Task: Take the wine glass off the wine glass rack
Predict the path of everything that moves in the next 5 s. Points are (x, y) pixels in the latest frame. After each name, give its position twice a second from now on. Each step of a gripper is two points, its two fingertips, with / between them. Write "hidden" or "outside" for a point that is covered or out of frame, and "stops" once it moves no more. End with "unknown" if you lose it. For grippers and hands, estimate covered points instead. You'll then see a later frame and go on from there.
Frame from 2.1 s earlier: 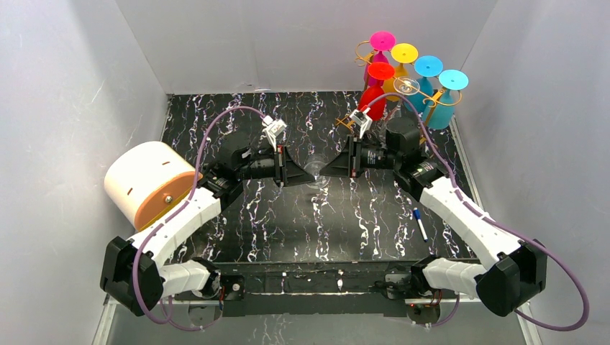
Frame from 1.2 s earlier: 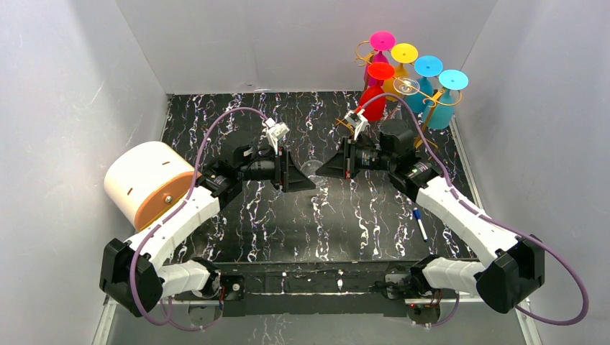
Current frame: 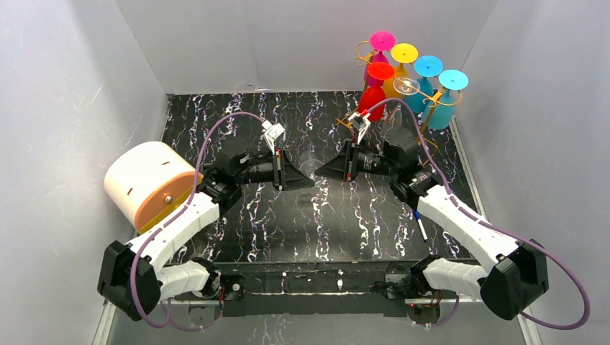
clear wine glass: (309, 166) (295, 162) (291, 164) (295, 168) (300, 181) (300, 186) (300, 187) (300, 184) (302, 181) stops
robot's left gripper: (314, 183)/(314, 183) (300, 191)/(301, 192) (289, 204)/(289, 206) (287, 213)/(287, 215) (284, 225)/(283, 227) (280, 225)/(280, 227) (280, 227)/(279, 229) (281, 221)/(280, 224) (281, 218)/(281, 220) (282, 215)/(282, 217) (281, 213)/(280, 215)
robot's right gripper: (315, 170)/(315, 170) (317, 152)/(331, 144) (308, 141)/(327, 139) (300, 135)/(316, 134) (296, 143)/(307, 144) (303, 149)/(311, 152) (304, 152)/(310, 155) (300, 148)/(307, 151) (304, 150)/(308, 153) (307, 152)/(308, 153) (308, 154)/(308, 154)

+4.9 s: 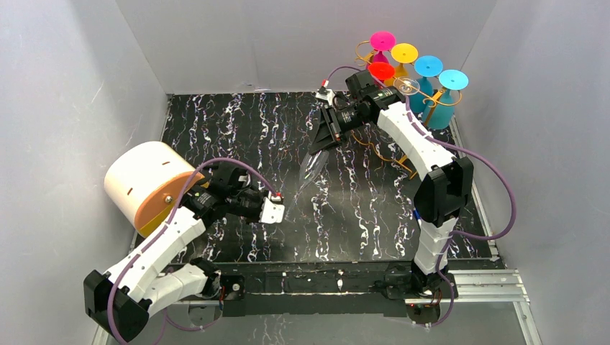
clear wine glass: (306, 179) (306, 179) (309, 176) (315, 158) (296, 149) (287, 145) (282, 144) stops
robot's left gripper: (281, 213)/(281, 215) (280, 204)/(278, 219) (273, 182)/(280, 214) (234, 161)/(265, 167) (225, 160)/(257, 158) (217, 162)/(250, 158) (200, 162)/(234, 155) (192, 160)/(226, 150) (195, 159)/(228, 150) (212, 159)/(245, 155) (221, 161)/(254, 159)
robot's right gripper: (308, 153)/(309, 153) (309, 154)/(309, 154) (313, 151)/(313, 151) (317, 136)/(317, 136) (292, 130)/(292, 130) (283, 131)/(283, 131) (279, 134)/(282, 133) (272, 137)/(282, 131) (261, 131)/(274, 123) (288, 108)/(307, 102) (358, 92)/(375, 97)

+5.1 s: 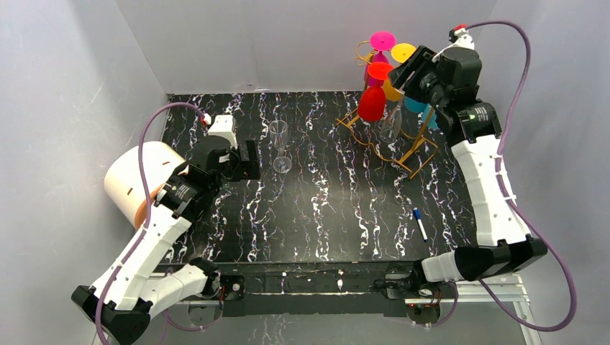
clear wine glass: (397, 111) (397, 111) (397, 111) (397, 111) (397, 110) (401, 109) (404, 108) (401, 106) (397, 104) (394, 105) (365, 130)
robot's left gripper: (225, 161)/(258, 161) (229, 160)/(261, 163) (231, 159)/(263, 162) (231, 157)/(263, 160) (231, 157)/(263, 160) (232, 157)/(264, 160) (232, 157)/(264, 160) (233, 160)/(265, 162) (233, 160)/(264, 162) (232, 158)/(264, 159) (244, 159)/(274, 161)
robot's right gripper: (391, 73)/(405, 81) (410, 79)/(419, 84) (419, 81)/(428, 87) (414, 83)/(419, 87) (412, 83)/(416, 86) (412, 84)/(413, 86) (414, 84)/(414, 85) (414, 84)/(414, 84) (412, 83)/(412, 83) (407, 85)/(407, 86) (376, 110)/(376, 110)

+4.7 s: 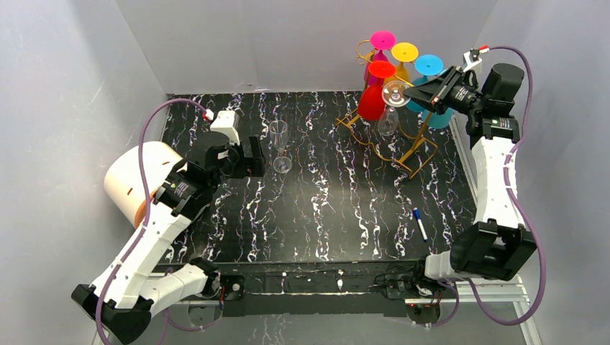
clear wine glass: (392, 109) (352, 139) (329, 150) (318, 156) (313, 160) (313, 163) (313, 167) (310, 167) (309, 165) (307, 165) (308, 184)
robot's left gripper: (233, 158)/(265, 158) (251, 158)/(279, 161) (289, 164)/(304, 167) (303, 164)/(309, 164) (308, 165)/(309, 165) (308, 168)/(308, 168) (308, 171)/(310, 171) (313, 177)/(316, 177) (316, 173)/(316, 173) (311, 184)/(311, 184) (302, 216)/(302, 218)
robot's right gripper: (404, 91)/(404, 91) (357, 126)/(357, 126) (331, 146)/(331, 146) (319, 151)/(319, 151) (317, 153)/(317, 153) (315, 157)/(315, 156) (311, 159)/(311, 159) (308, 160)/(308, 160) (309, 157)/(309, 157) (316, 142)/(330, 137) (314, 150)/(327, 152)

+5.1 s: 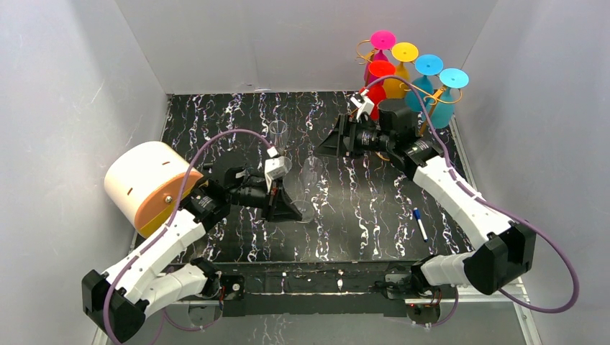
robot's left gripper: (302, 216)/(302, 217) (286, 227)/(286, 229) (283, 231)/(283, 233) (282, 229)/(282, 231) (282, 229)/(282, 232) (282, 230)/(282, 232) (284, 227)/(284, 229) (283, 227)/(282, 229) (282, 227)/(281, 229) (278, 224)/(277, 229) (274, 206)/(274, 233)
robot's right gripper: (314, 150)/(327, 151) (317, 148)/(327, 150) (310, 150)/(317, 155) (310, 154)/(317, 160) (312, 157)/(315, 161) (313, 160)/(315, 163) (312, 160)/(313, 162) (311, 166)/(313, 168) (312, 168)/(313, 168) stops

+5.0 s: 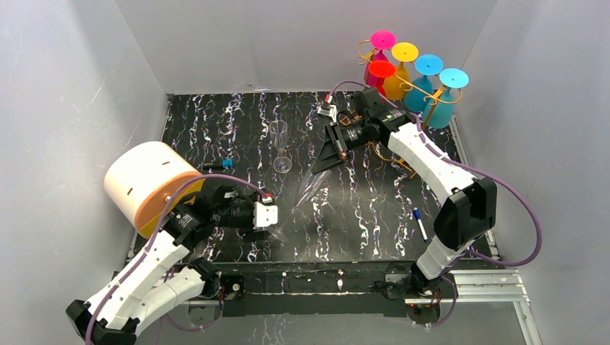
clear wine glass: (304, 193) (306, 193) (314, 181) (317, 170) (312, 157) (307, 146) (305, 143) stops
robot's left gripper: (274, 208)/(274, 232) (274, 200)/(275, 232) (269, 183)/(279, 216) (248, 170)/(275, 186) (239, 177)/(270, 181) stops
robot's right gripper: (311, 172)/(311, 172) (312, 170)/(312, 170) (320, 157)/(320, 157) (320, 150)/(320, 150) (308, 136)/(308, 136) (304, 132)/(304, 132) (302, 130)/(302, 130) (298, 129)/(302, 127) (295, 125)/(301, 123) (294, 120)/(302, 118) (298, 112)/(307, 110)

